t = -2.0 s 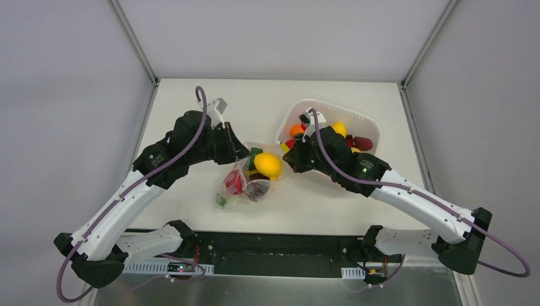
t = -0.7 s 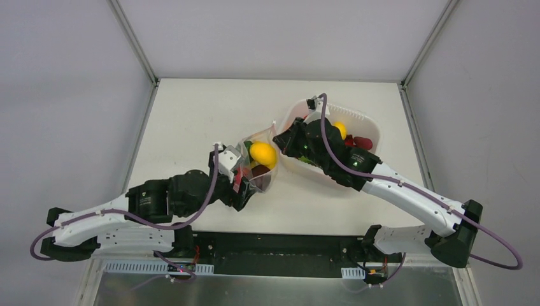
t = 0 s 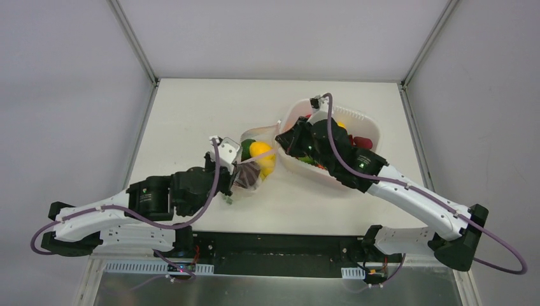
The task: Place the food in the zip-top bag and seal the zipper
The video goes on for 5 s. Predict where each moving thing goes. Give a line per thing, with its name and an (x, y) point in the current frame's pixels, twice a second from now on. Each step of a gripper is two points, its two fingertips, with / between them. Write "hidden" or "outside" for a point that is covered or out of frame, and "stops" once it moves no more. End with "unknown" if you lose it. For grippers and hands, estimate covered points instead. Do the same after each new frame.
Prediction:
clear zip-top bag of toy food: (252, 164) (250, 172) (226, 180) (237, 186) (247, 193) (252, 198) (250, 199) (250, 198) (253, 192) (260, 182) (264, 180)
robot's left gripper: (241, 164)/(241, 164) (227, 160)/(227, 160) (226, 166)/(226, 167) (240, 180)/(240, 181) (241, 182)/(242, 182) (244, 185)/(244, 185) (241, 185)/(241, 185) (242, 186)/(242, 187) (236, 182)/(236, 182) (229, 166)/(230, 167) (227, 139)/(247, 163)
robot's right gripper: (278, 136)/(278, 136) (283, 141)/(285, 140) (302, 136)/(311, 133) (303, 159)/(312, 147) (304, 190)/(302, 168) (293, 183)/(292, 164) (291, 183)/(290, 170) (291, 180)/(290, 178) (291, 177)/(291, 177) (294, 164)/(294, 164) (296, 164)/(296, 164)

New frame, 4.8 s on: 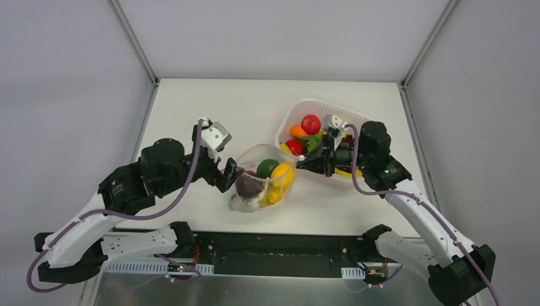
clear zip-top bag of toy food: (263, 178) (267, 186) (269, 192) stops
robot's left gripper: (226, 147)/(245, 168) (265, 134)/(282, 160) (298, 140)/(311, 166) (303, 148)/(312, 162) (304, 156)/(309, 166) (305, 158)/(309, 165) (306, 161)/(308, 164) (299, 164)/(300, 166) (291, 166)/(292, 168) (297, 170)/(297, 172) (298, 171)/(298, 172)
robot's right gripper: (295, 164)/(295, 164) (297, 165)/(297, 165) (297, 167)/(297, 167) (298, 167)/(298, 167) (298, 167)/(298, 167) (298, 167)/(298, 167) (299, 168)/(299, 168) (299, 166)/(299, 166) (299, 165)/(299, 165) (300, 175)/(300, 161) (297, 176)/(296, 169)

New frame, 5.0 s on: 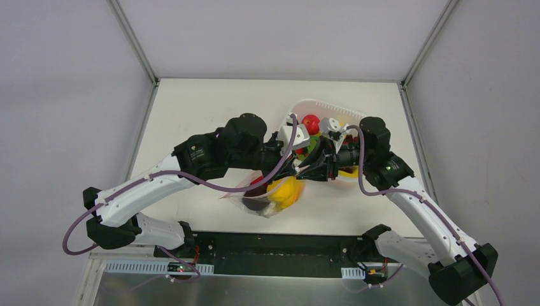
clear zip-top bag of toy food: (270, 192) (270, 189) (271, 185) (271, 183) (272, 182) (277, 185) (277, 185) (276, 184) (274, 183) (269, 179) (244, 153)
robot's left gripper: (298, 171)/(298, 172) (291, 168)/(292, 170) (274, 169)/(275, 170) (257, 173)/(258, 174) (254, 171)/(255, 173) (268, 172)/(269, 173) (269, 171)/(270, 172) (259, 169)/(260, 171) (235, 170)/(236, 172) (216, 155)/(239, 176) (168, 146)/(197, 152)
robot's right gripper: (296, 176)/(295, 171) (294, 168)/(294, 168) (294, 163)/(294, 163) (296, 160)/(296, 160) (295, 166)/(297, 157) (290, 164)/(291, 144) (281, 173)/(281, 170) (280, 168)/(280, 168) (280, 167)/(280, 167) (275, 165)/(275, 165) (246, 130)/(246, 130)

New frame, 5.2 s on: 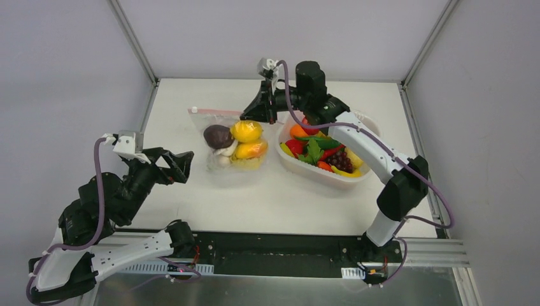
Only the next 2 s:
clear zip-top bag of toy food: (233, 140) (256, 186) stops
robot's left gripper: (164, 146)/(193, 151) (165, 145)/(195, 148) (190, 145)/(220, 151) (176, 151)/(205, 146) (159, 167)/(186, 153)
robot's right gripper: (241, 117)/(241, 117) (255, 196)/(253, 184) (273, 167)/(285, 148) (340, 122)/(364, 128) (342, 132)/(363, 141)

